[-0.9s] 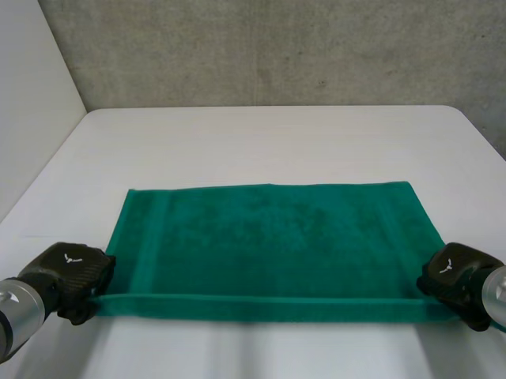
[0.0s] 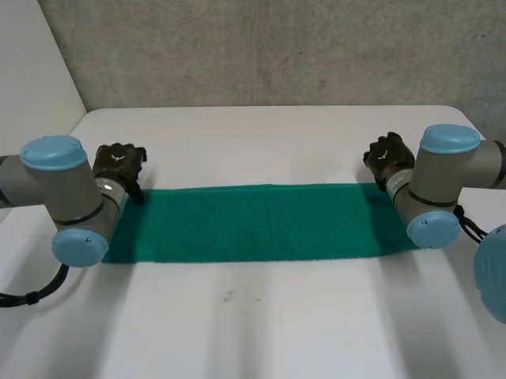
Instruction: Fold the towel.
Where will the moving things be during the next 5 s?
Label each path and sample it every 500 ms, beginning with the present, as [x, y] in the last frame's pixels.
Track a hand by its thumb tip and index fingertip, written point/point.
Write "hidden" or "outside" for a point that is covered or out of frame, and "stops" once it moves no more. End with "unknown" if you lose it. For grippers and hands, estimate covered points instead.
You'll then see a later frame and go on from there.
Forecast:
green towel: [274, 223] [274, 223] [296, 224] [327, 225] [299, 232] [291, 233] [289, 238] [267, 237] [258, 237] [258, 237] [238, 254]
left hand: [141, 200]/[145, 158] [132, 226]/[141, 163] [133, 242]/[143, 179] [133, 246]/[143, 181] [144, 244]/[155, 178] [205, 250]/[219, 186] [219, 282]/[225, 216] [179, 250]/[185, 181] [197, 235]/[202, 171] [254, 232]/[258, 178] [219, 268]/[220, 212]
right hand: [383, 187]/[367, 160] [414, 223]/[392, 165] [454, 229]/[444, 203] [444, 174]/[430, 149] [262, 240]/[240, 218] [317, 262]/[296, 224] [367, 261]/[355, 233] [269, 279]/[238, 240] [263, 262]/[232, 213] [319, 223]/[301, 162] [281, 266]/[263, 211]

